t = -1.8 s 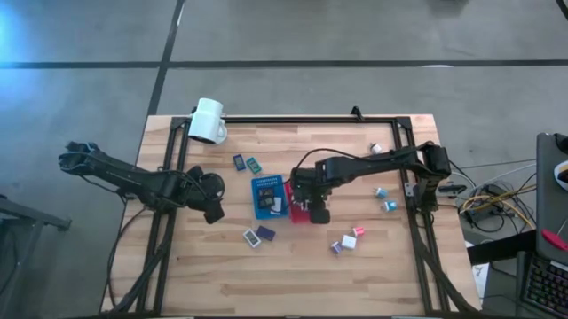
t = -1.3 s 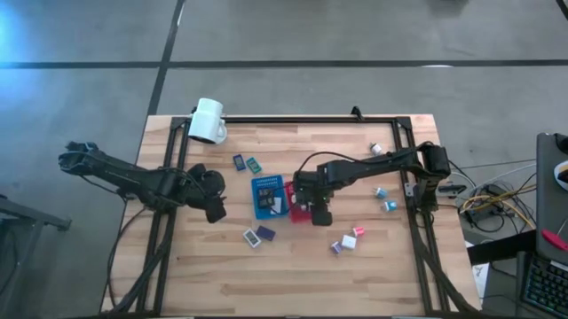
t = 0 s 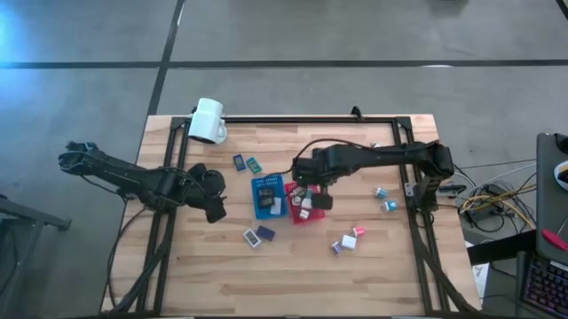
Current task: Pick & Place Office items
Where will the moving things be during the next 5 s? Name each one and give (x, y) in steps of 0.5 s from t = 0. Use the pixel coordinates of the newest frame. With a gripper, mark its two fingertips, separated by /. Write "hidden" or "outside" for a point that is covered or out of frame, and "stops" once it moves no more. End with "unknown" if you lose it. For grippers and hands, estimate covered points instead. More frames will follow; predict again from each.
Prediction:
robot's left gripper: (220, 183)/(226, 196) (223, 177)/(228, 191) (224, 152)/(229, 164) (228, 163)/(233, 171) (232, 161)/(238, 169) (232, 162)/(243, 164) (230, 159)/(242, 158) (234, 168)/(246, 167) (237, 162)/(248, 162) (242, 166)/(244, 166) (248, 157)/(250, 157)
robot's right gripper: (317, 194)/(317, 173) (344, 183)/(350, 163) (334, 185)/(343, 167) (322, 185)/(330, 166) (321, 184)/(329, 166) (319, 185)/(327, 167) (317, 186)/(324, 168) stops

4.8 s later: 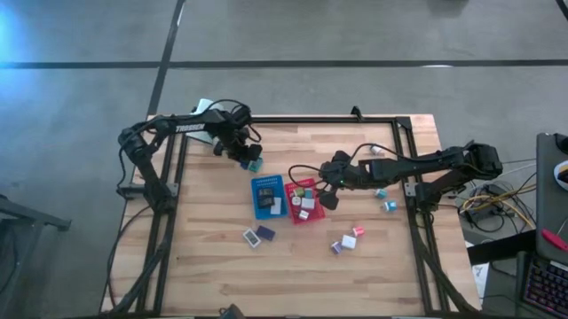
blue ink pad: (246, 162) hidden hidden hidden (278, 194) (277, 198) (277, 201) (277, 203) stops
robot's left gripper: (245, 164)/(247, 164) (254, 159)/(256, 160) (260, 182)/(261, 184) (268, 186)/(269, 188) (284, 191)/(284, 193) (277, 195)/(278, 197) (277, 196)/(277, 199) (274, 198)/(275, 204) (274, 194)/(274, 202) (253, 183)/(253, 193) (233, 192)/(233, 201)

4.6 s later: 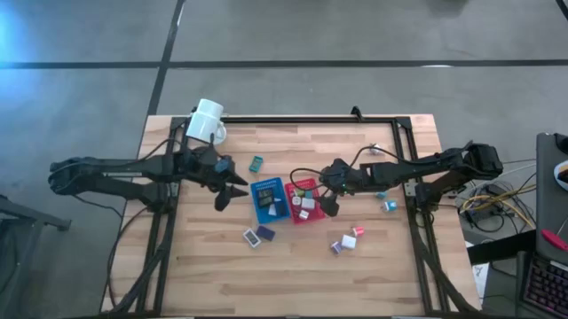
robot's left gripper: (248, 185)/(248, 194) (232, 193)/(233, 202) (233, 189)/(234, 198) stops
robot's right gripper: (314, 198)/(320, 180) (312, 199)/(318, 180) (307, 194)/(313, 175) (307, 193)/(313, 174) (346, 214)/(352, 196) (361, 230)/(365, 210) (362, 243)/(363, 221) (362, 247)/(362, 226) (360, 247)/(359, 230) (359, 243)/(359, 237) (358, 242)/(358, 236)

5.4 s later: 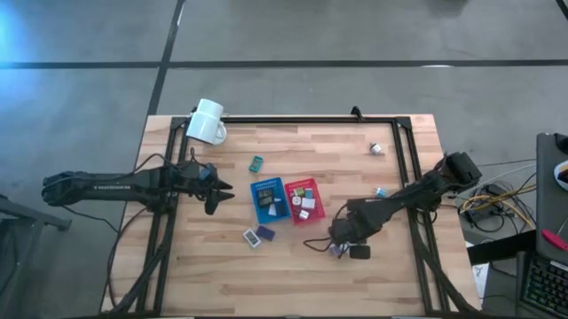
pink round stamp: hidden hidden (324, 205) (316, 201) (308, 197) (305, 199) (305, 206) hidden hidden hidden (314, 213)
robot's right gripper: (354, 235)/(353, 229) (340, 223)/(339, 217) (323, 207)/(324, 200) (318, 189)/(320, 182) (305, 196)/(306, 190) (308, 203)/(309, 197) (310, 213)/(311, 207) (308, 212)/(309, 206) (309, 216)/(312, 203) (307, 206)/(309, 193) (321, 194)/(325, 179)

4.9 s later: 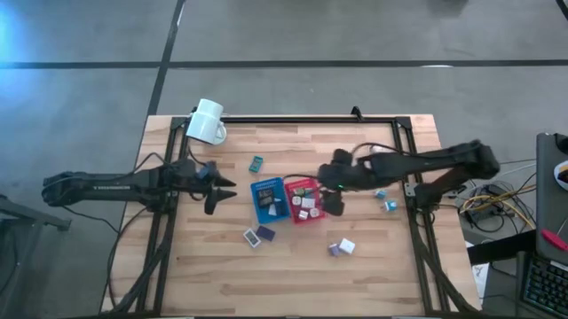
robot's left gripper: (236, 185)/(237, 194) (236, 179)/(235, 190) (234, 180)/(234, 191) (234, 192)/(233, 202) (234, 203)/(233, 211) (235, 216)/(232, 224) (236, 230)/(232, 241) (237, 230)/(233, 243) (237, 225)/(233, 238) (247, 226)/(243, 240) (251, 225)/(245, 238)
robot's right gripper: (319, 192)/(323, 177) (320, 205)/(323, 191) (328, 210)/(329, 196) (337, 210)/(338, 198) stops

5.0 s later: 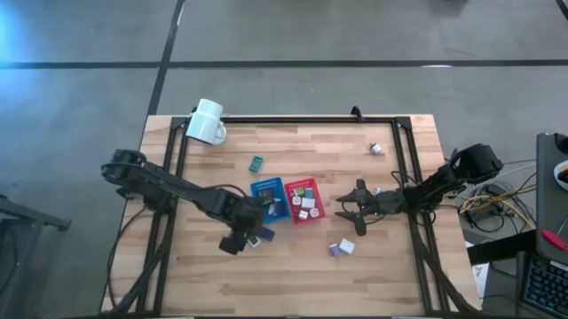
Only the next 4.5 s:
white ink pad: (252, 237) (252, 237) (252, 237) hidden hidden hidden hidden hidden hidden (272, 208)
purple ink pad: (265, 233) (265, 233) (265, 233) (266, 235) (269, 247) (272, 258) (273, 265) stops
robot's left gripper: (251, 225)/(245, 238) (255, 222)/(247, 233) (255, 228)/(246, 240) (256, 231)/(246, 243) (255, 232)/(246, 243) (250, 234)/(242, 246) (250, 235)/(243, 247) (249, 238)/(245, 245) (257, 230)/(254, 238) (273, 204)/(272, 213)

